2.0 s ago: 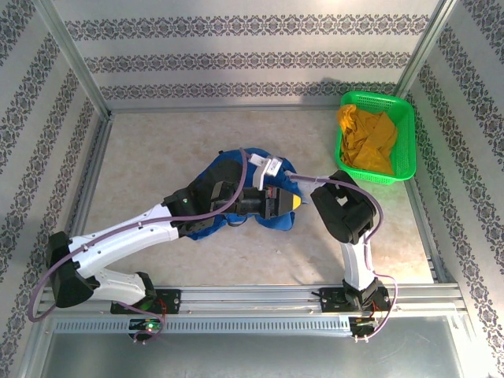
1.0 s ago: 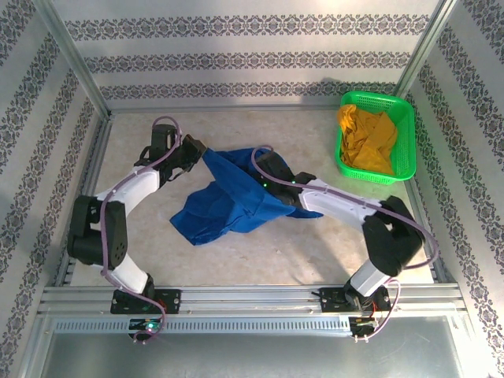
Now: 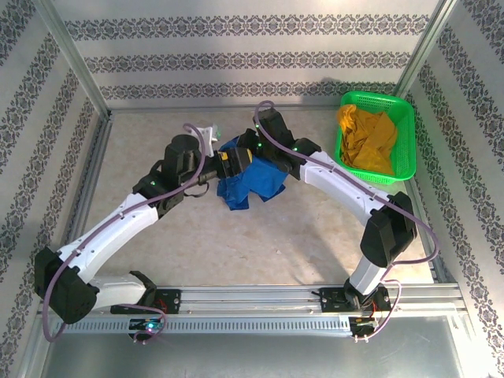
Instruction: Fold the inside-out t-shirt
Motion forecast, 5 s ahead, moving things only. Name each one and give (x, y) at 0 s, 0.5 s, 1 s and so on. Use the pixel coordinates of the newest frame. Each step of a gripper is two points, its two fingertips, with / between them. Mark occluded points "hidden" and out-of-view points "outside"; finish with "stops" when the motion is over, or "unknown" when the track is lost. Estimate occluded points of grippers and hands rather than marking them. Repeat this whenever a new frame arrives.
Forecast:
blue t-shirt: (250, 172) (246, 139) (248, 159) (243, 165) (239, 167) (268, 169) (238, 166) (244, 167) (225, 160) (220, 163) (227, 163)
robot's left gripper: (234, 157)/(250, 155) (232, 198)/(232, 198) (232, 173)/(245, 172) (235, 177)/(242, 175) (192, 191)/(192, 191) (185, 157)/(199, 149) (226, 145)/(239, 143) (237, 140)/(237, 140) (220, 118)/(220, 118) stops
robot's right gripper: (240, 144)/(240, 144) (241, 101)/(241, 102) (242, 125)/(242, 126) (237, 134)/(238, 135) (262, 123)/(263, 123) (261, 118)/(261, 118) (249, 110)/(249, 110) (251, 114)/(251, 114) (278, 130)/(281, 139) (257, 128)/(277, 131) (248, 132)/(249, 132)

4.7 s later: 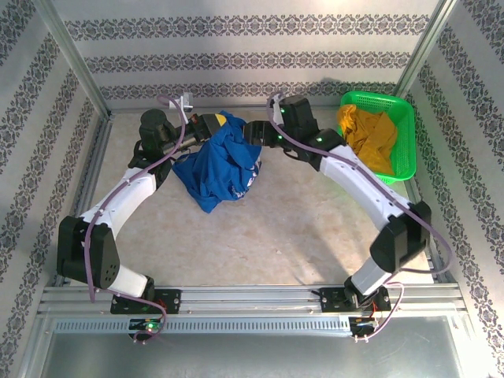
blue t-shirt: (220, 164) (231, 163) (258, 176) (271, 181) (269, 178) (268, 178) (267, 177) (266, 176) (257, 174) (246, 173) (244, 174)
robot's left gripper: (224, 119)/(224, 119) (215, 126)/(222, 119) (203, 123)/(214, 101) (203, 117)/(217, 92) (199, 114)/(215, 90) (198, 139)/(219, 122) (216, 170)/(239, 163) (228, 175)/(239, 172) (233, 139)/(233, 139) (239, 137)/(239, 137) (241, 140)/(241, 140)
robot's right gripper: (248, 131)/(269, 131) (255, 123)/(255, 123) (270, 103)/(270, 103) (265, 125)/(266, 125) (264, 104)/(264, 104) (254, 108)/(254, 109) (250, 118)/(251, 118) (252, 115)/(252, 115) (288, 121)/(288, 122) (289, 150)/(307, 158) (251, 155)/(271, 153)

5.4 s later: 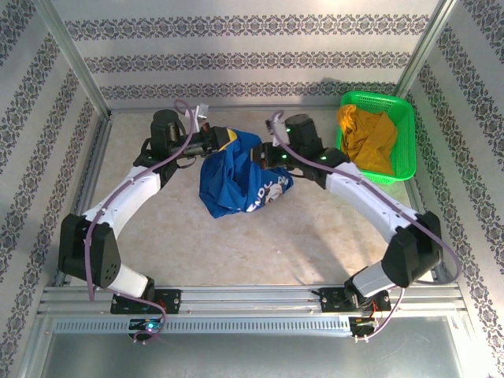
blue t-shirt: (242, 176) (248, 173) (251, 177) (252, 178) (254, 177) (247, 179) (248, 180) (246, 178) stops
robot's left gripper: (235, 136)/(236, 136) (224, 136)/(232, 132) (238, 166)/(254, 166) (254, 174)/(271, 177) (250, 158)/(250, 158) (245, 149)/(245, 149) (248, 151)/(248, 151) (232, 141)/(232, 140) (217, 142)/(225, 139) (235, 147)/(244, 146) (233, 162)/(243, 160)
robot's right gripper: (252, 154)/(252, 154) (273, 123)/(274, 123) (270, 134)/(271, 134) (267, 137)/(267, 137) (295, 144)/(296, 145) (275, 164)/(294, 167) (255, 157)/(266, 154) (255, 156)/(255, 156) (260, 149)/(260, 149) (262, 151)/(262, 151) (269, 144)/(270, 144)

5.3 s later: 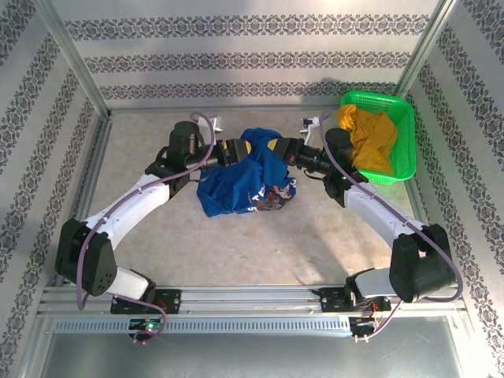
robot's left gripper: (240, 149)/(250, 148) (253, 168)/(262, 167) (254, 160)/(264, 159) (266, 160)/(266, 160) (253, 131)/(253, 131) (256, 133)/(256, 133) (241, 132)/(246, 129) (249, 149)/(258, 148) (258, 153)/(258, 153) (244, 126)/(244, 126) (246, 127)/(246, 127)
robot's right gripper: (269, 144)/(269, 145) (271, 143)/(271, 144) (271, 143)/(271, 143) (272, 144)/(272, 145) (286, 142)/(304, 150) (262, 133)/(278, 133) (271, 132)/(271, 132) (269, 132)/(269, 132) (275, 137)/(275, 137) (284, 159)/(297, 164) (255, 140)/(273, 140)

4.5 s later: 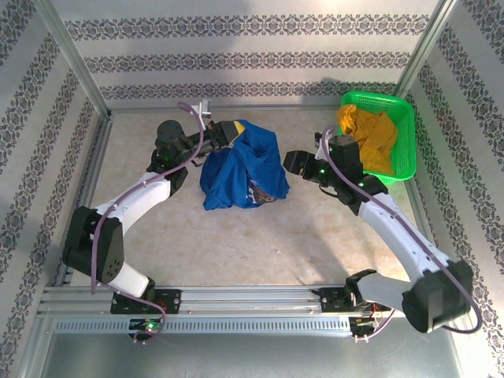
robot's left gripper: (244, 126)/(244, 126) (246, 127)/(246, 127) (245, 137)/(245, 137) (238, 157)/(243, 155) (244, 133)/(249, 132) (262, 143)/(267, 141) (269, 145)/(269, 145) (271, 92)/(271, 92) (266, 108)/(266, 108) (260, 111)/(260, 111) (260, 109)/(260, 109)
robot's right gripper: (284, 159)/(297, 164) (254, 140)/(272, 140) (269, 136)/(269, 136) (267, 141)/(268, 141) (275, 140)/(275, 140) (276, 140)/(276, 140) (277, 139)/(277, 140) (293, 138)/(309, 146) (277, 127)/(288, 124) (254, 141)/(265, 139) (253, 135)/(253, 135)

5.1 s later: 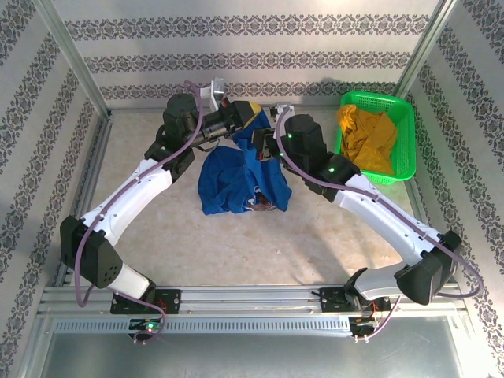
blue t-shirt: (246, 171) (250, 174) (251, 175) (260, 166) (274, 151) (287, 136) (264, 141) (252, 126) (248, 130) (271, 83) (249, 165)
robot's left gripper: (260, 109)/(260, 109) (244, 109)/(249, 103) (263, 152)/(273, 152) (274, 145)/(275, 145) (283, 48)/(283, 48) (287, 47)/(287, 47) (257, 57)/(257, 57) (250, 45)/(250, 45) (212, 45)/(212, 45) (185, 21)/(185, 21) (198, 96)/(200, 94)
robot's right gripper: (255, 133)/(256, 133) (278, 131)/(278, 131) (280, 134)/(280, 134) (289, 128)/(290, 128) (289, 140)/(306, 143) (302, 119)/(320, 122) (295, 120)/(310, 120) (268, 124)/(279, 123) (271, 82)/(272, 82) (287, 53)/(288, 53) (235, 150)/(236, 150)

